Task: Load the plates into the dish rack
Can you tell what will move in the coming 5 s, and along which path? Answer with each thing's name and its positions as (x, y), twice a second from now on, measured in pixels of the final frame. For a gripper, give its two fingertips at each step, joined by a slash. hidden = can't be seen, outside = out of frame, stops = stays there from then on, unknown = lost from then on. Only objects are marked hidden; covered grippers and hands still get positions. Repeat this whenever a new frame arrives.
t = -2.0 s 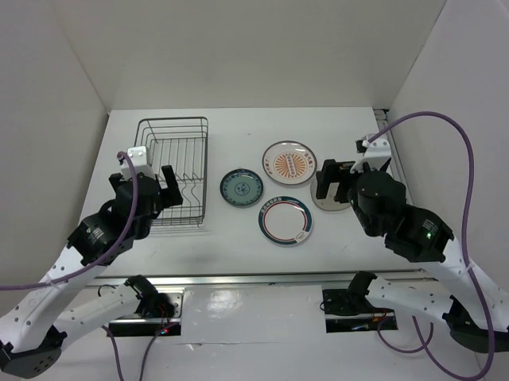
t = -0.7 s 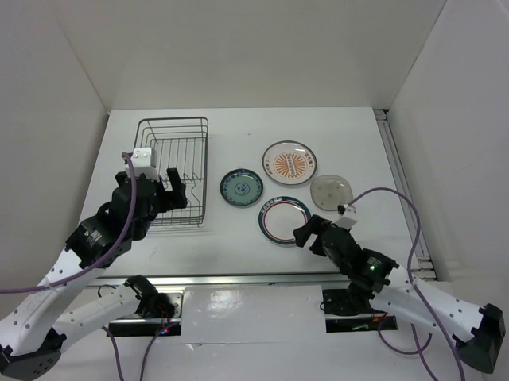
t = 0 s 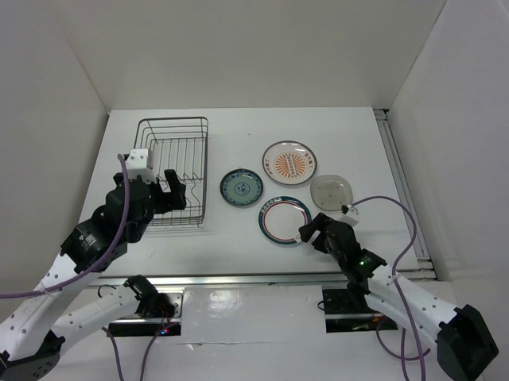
robot's left gripper: (153, 186)/(184, 185) (153, 187)/(184, 185) (154, 187)/(185, 186) (154, 186)/(185, 185) (155, 187)/(186, 186) (177, 190)/(205, 195) (210, 195)/(234, 200) (221, 189)/(245, 191) (222, 198)/(246, 199) (233, 203)/(256, 204) (250, 201)/(268, 204)
robot's right gripper: (300, 228)/(318, 237) (299, 227)/(312, 233) (299, 227)/(308, 231) (304, 228)/(305, 229) (309, 223)/(309, 224) (309, 221)/(310, 221) (309, 217)/(309, 217) (308, 213)/(308, 213) (310, 214)/(310, 214) (310, 212)/(311, 212) (310, 209)/(310, 209)

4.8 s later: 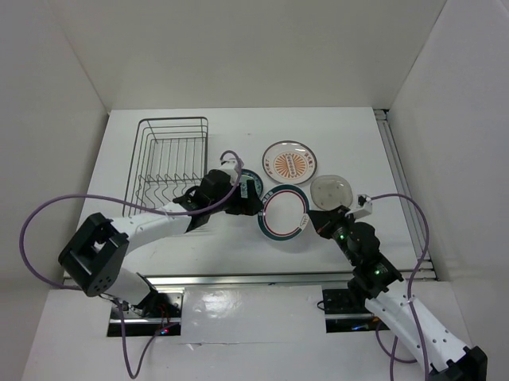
white plate with green and red rim: (284, 212) (283, 211) (284, 210) (287, 207) (251, 180) (177, 148) (158, 171) (172, 173) (179, 171) stops
robot's left gripper: (242, 203)/(263, 205) (249, 202)/(266, 204) (265, 207)/(267, 206) (266, 202)/(266, 202) (264, 155)/(264, 155) (153, 155)/(153, 155) (142, 169)/(142, 169) (160, 169)/(160, 169) (163, 166)/(163, 166) (161, 166)/(161, 166) (166, 167)/(166, 167)
robot's right gripper: (310, 211)/(310, 211) (310, 208)/(310, 208) (310, 209)/(310, 209) (307, 207)/(317, 211) (301, 196)/(320, 202) (296, 197)/(319, 200) (291, 201)/(313, 202) stops

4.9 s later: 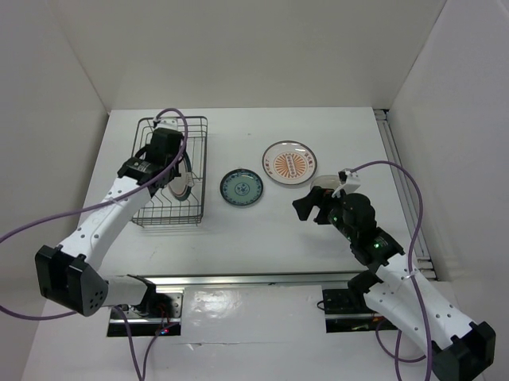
white plate with green and red rim: (179, 173) (185, 179) stops
robot's left gripper: (165, 167)/(165, 167) (169, 170)/(174, 170) (155, 166)/(184, 164) (154, 162)/(182, 157) (156, 159)/(183, 156) (162, 160)/(189, 159) (164, 160)/(191, 159) (165, 160)/(191, 159) stops
robot's right gripper: (294, 202)/(317, 202) (292, 203)/(315, 204) (289, 202)/(312, 205) (314, 174)/(333, 184) (310, 149)/(328, 154) (312, 156)/(326, 162) (313, 150)/(323, 154) (308, 152)/(317, 155) (305, 153)/(313, 155) (306, 154)/(312, 156) (309, 157)/(310, 157)

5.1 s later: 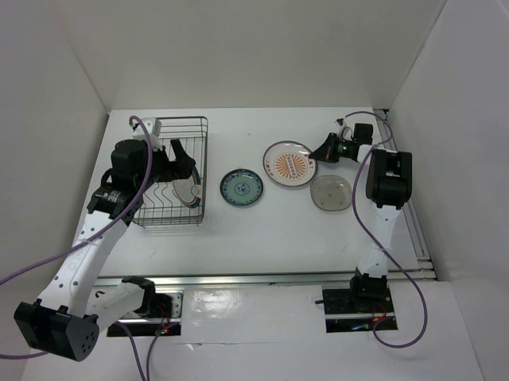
plate with orange sunburst pattern: (290, 164) (291, 153) (263, 152) (234, 151) (205, 151) (173, 146) (115, 139) (129, 149) (152, 157) (159, 163) (162, 166)
robot's left gripper: (168, 162)/(194, 161) (168, 162)/(194, 161) (174, 164)/(199, 162) (181, 159)/(202, 155) (191, 161)/(202, 159) (178, 157)/(181, 157) (92, 145)/(96, 144) (115, 156)/(118, 155) (138, 161)/(141, 160) (144, 166)/(147, 165) (149, 168)/(152, 168)
robot's right gripper: (309, 157)/(309, 157) (314, 150)/(314, 150) (289, 117)/(289, 117) (256, 131)/(256, 131) (241, 140)/(241, 140) (226, 147)/(237, 143) (234, 149)/(246, 146) (240, 162)/(251, 158) (246, 164)/(257, 159) stops

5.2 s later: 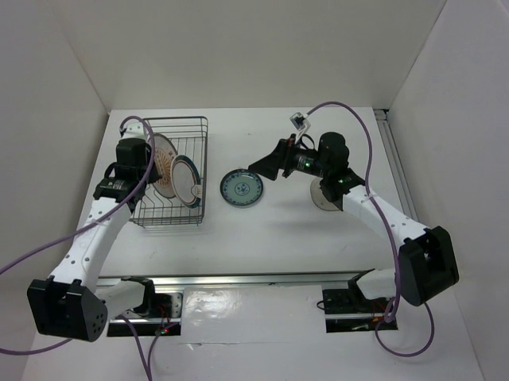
plate with orange sunburst pattern: (163, 166) (164, 167) (165, 168) (168, 172) (169, 172) (169, 172) (170, 172) (178, 179) stops
robot's left gripper: (150, 168)/(152, 168) (150, 169)/(153, 169) (152, 170)/(155, 170) (151, 170)/(161, 168) (148, 171)/(166, 167) (150, 166)/(168, 162) (154, 166)/(172, 163) (154, 167)/(171, 164) (139, 160)/(167, 155) (139, 156)/(167, 151) (134, 160)/(162, 152)
robot's right gripper: (250, 166)/(260, 160) (250, 167)/(261, 162) (250, 168)/(261, 162) (250, 169)/(261, 163) (251, 170)/(262, 164) (251, 171)/(263, 165) (252, 172)/(263, 166) (252, 172)/(263, 166) (263, 172)/(281, 169) (259, 191)/(275, 190) (253, 185)/(261, 185)

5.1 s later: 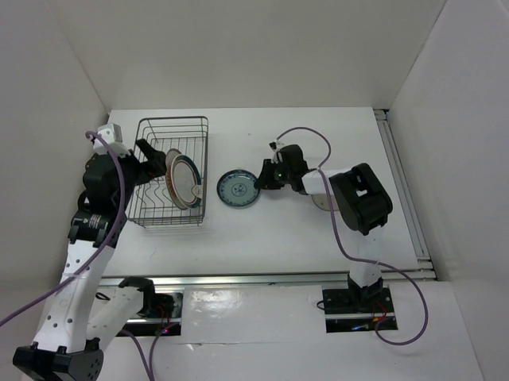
small teal patterned plate: (239, 188) (240, 191) (243, 153) (223, 170) (204, 172) (143, 150) (122, 161) (147, 164) (152, 166) (156, 175) (157, 177)
robot's left gripper: (135, 160)/(163, 152) (145, 162)/(172, 155) (177, 157)/(199, 161) (190, 160)/(208, 166) (197, 162)/(197, 162) (109, 147)/(109, 147) (100, 158)/(100, 158) (133, 157)/(133, 157) (135, 157)/(135, 157) (140, 165)/(140, 165) (145, 168)/(147, 168)
robot's right gripper: (254, 185)/(258, 185) (258, 183)/(258, 183) (267, 145)/(267, 145) (242, 159)/(242, 159) (233, 164)/(235, 163) (231, 169)/(247, 161) (238, 181)/(252, 172) (249, 193)/(261, 182) (253, 193)/(264, 180) stops

